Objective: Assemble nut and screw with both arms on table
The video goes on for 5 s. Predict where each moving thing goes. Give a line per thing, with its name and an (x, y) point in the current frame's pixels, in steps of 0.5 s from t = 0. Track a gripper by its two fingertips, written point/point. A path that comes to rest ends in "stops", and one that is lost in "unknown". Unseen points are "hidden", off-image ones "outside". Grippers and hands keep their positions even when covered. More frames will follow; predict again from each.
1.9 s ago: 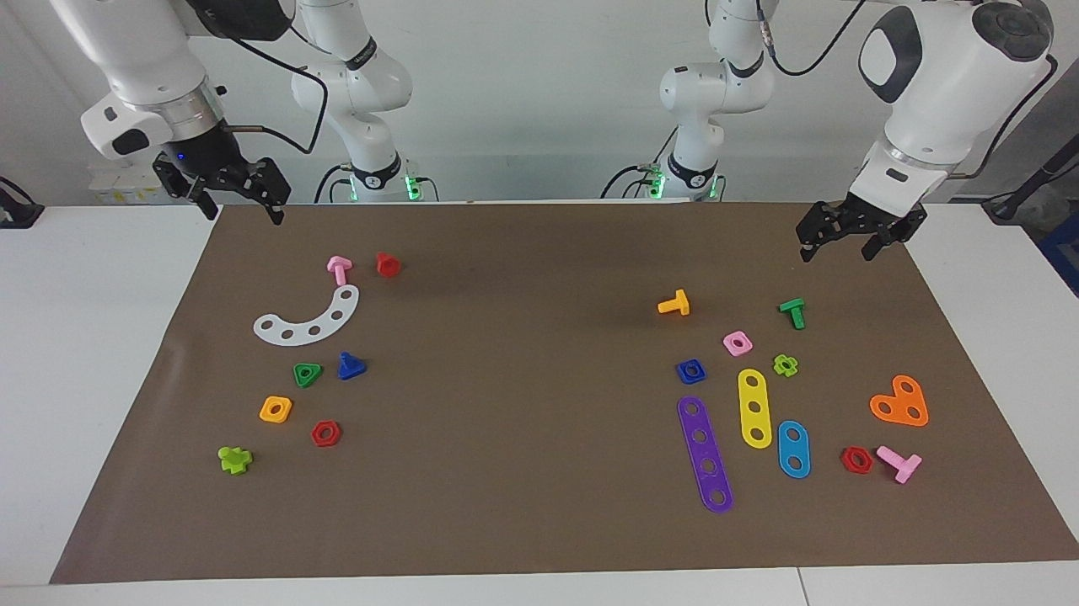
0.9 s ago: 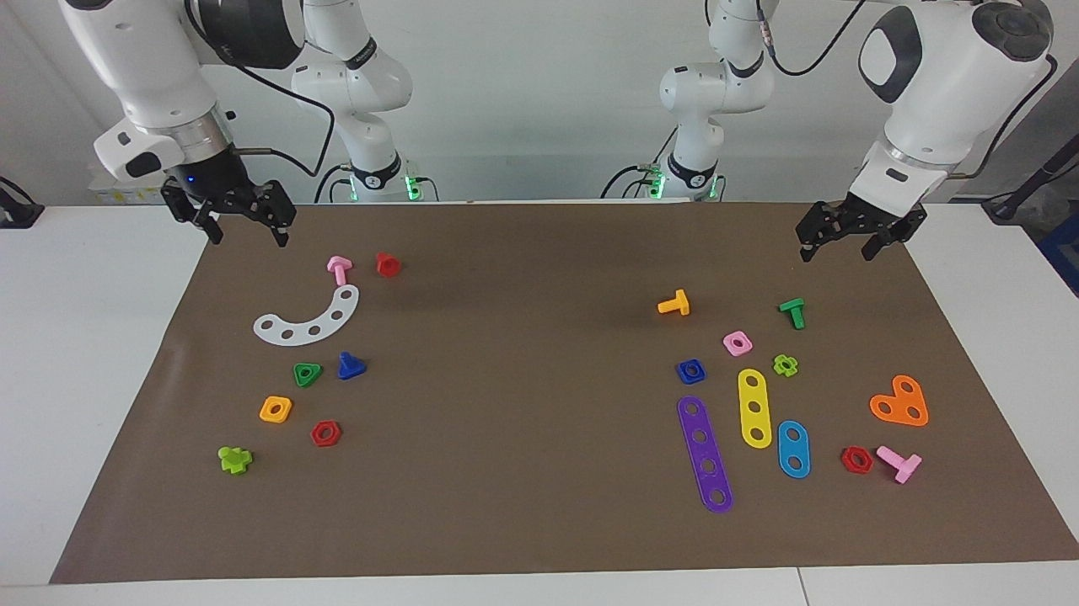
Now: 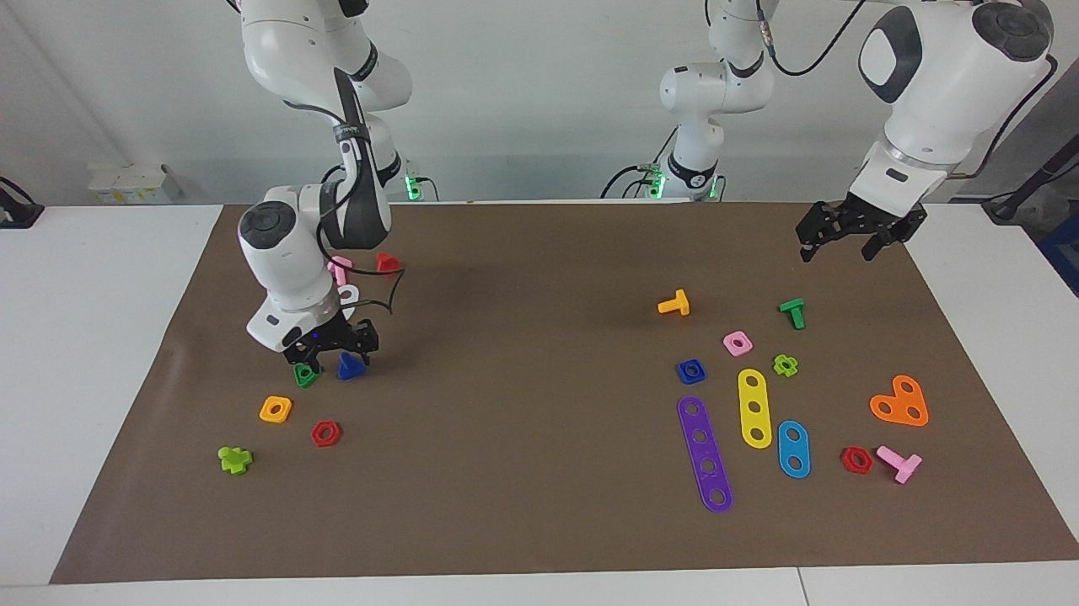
blue triangular-head screw: (351, 365) (351, 365) (351, 365) (351, 365) (353, 365) (423, 357) (528, 362) (550, 374) stops
robot's left gripper: (810, 256)/(867, 254) (810, 256)/(867, 254) (810, 256)/(867, 254) (810, 256)/(867, 254) (810, 256)/(867, 254) (810, 256)/(867, 254) (807, 256)/(865, 254) (802, 253)/(858, 253) (789, 260)/(837, 259) (724, 326)/(769, 317) (695, 355)/(738, 344)
robot's right gripper: (318, 370)/(364, 362) (327, 366)/(355, 361) (332, 368)/(356, 363) (336, 368)/(355, 364) (339, 368)/(349, 366) (405, 353)/(416, 353) (542, 360)/(552, 361) (545, 372)/(554, 373) (525, 369)/(560, 373) (383, 338)/(438, 348) (248, 281)/(307, 289)

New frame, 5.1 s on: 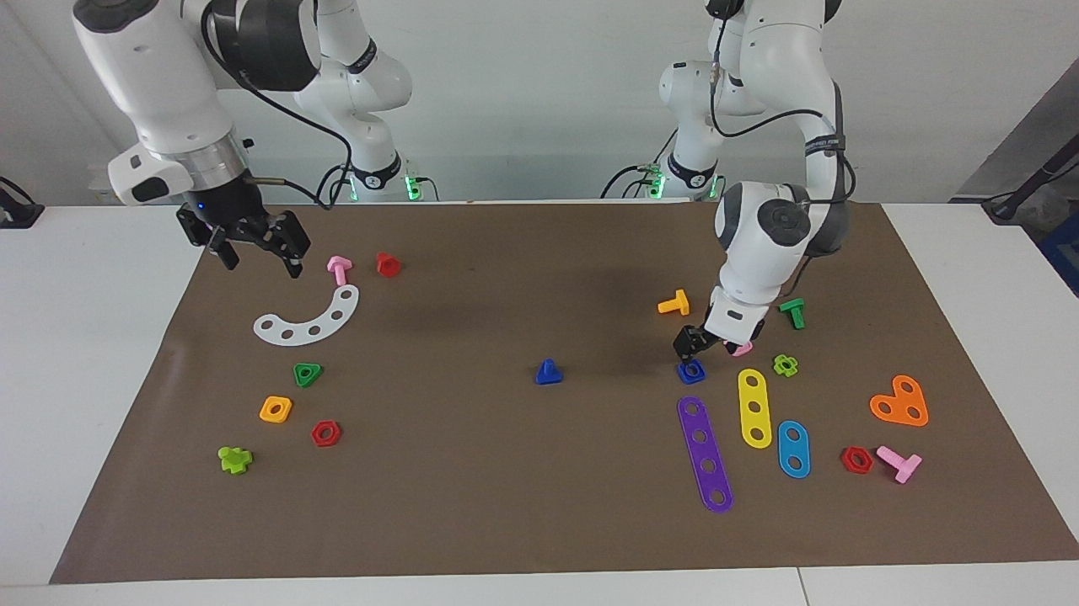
blue square nut: (690, 370) (690, 370) (690, 370) (690, 370) (687, 371) (659, 372) (598, 370) (563, 366) (556, 363) stops
robot's left gripper: (687, 361)/(729, 350) (676, 371)/(714, 362) (678, 371)/(706, 363) (678, 369)/(698, 364) (677, 370)/(698, 365) (643, 366)/(665, 363) (573, 370)/(596, 369) (547, 360)/(571, 361) (544, 358)/(568, 359) stops
robot's right gripper: (235, 265)/(294, 273) (217, 234)/(278, 241) (226, 231)/(286, 237) stops

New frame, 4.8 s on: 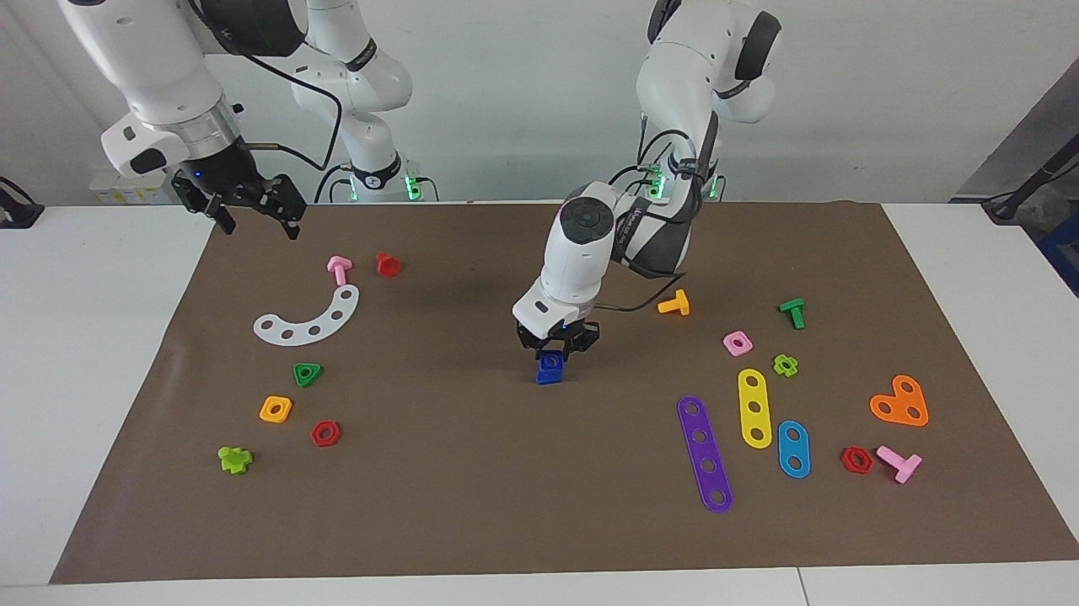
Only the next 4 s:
robot's left gripper: (539, 357)/(562, 358) (537, 357)/(560, 358) (538, 364)/(561, 365) (533, 364)/(566, 366) (571, 377)/(620, 374) (765, 369)/(814, 358) (807, 308)/(862, 300) (800, 257)/(856, 251) (793, 267)/(848, 263)

